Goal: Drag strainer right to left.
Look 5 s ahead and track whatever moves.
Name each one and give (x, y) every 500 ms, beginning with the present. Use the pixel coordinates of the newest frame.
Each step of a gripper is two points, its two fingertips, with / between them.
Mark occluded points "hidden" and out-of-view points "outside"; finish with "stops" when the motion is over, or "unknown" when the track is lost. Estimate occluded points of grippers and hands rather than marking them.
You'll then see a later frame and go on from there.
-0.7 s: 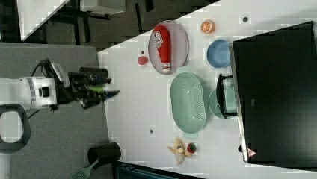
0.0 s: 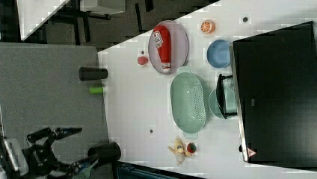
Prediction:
green oval strainer: (189, 103) (189, 103) (189, 103) (188, 103) (187, 105) (180, 105) (172, 105) (162, 103) (153, 103) (144, 104) (139, 107)
black robot gripper: (82, 130)/(98, 157) (136, 112)/(148, 134) (164, 102)/(172, 122) (179, 97)/(184, 118) (189, 102)/(192, 122) (182, 102)/(185, 121) (172, 102)/(174, 120) (161, 100)/(162, 117) (151, 101)/(152, 118) (141, 102)/(143, 119) (138, 104)/(139, 120)

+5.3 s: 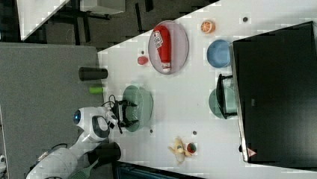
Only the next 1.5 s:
black robot gripper: (137, 105)/(138, 121) (133, 105)/(135, 120) (118, 95)/(123, 112) (98, 82)/(107, 101)

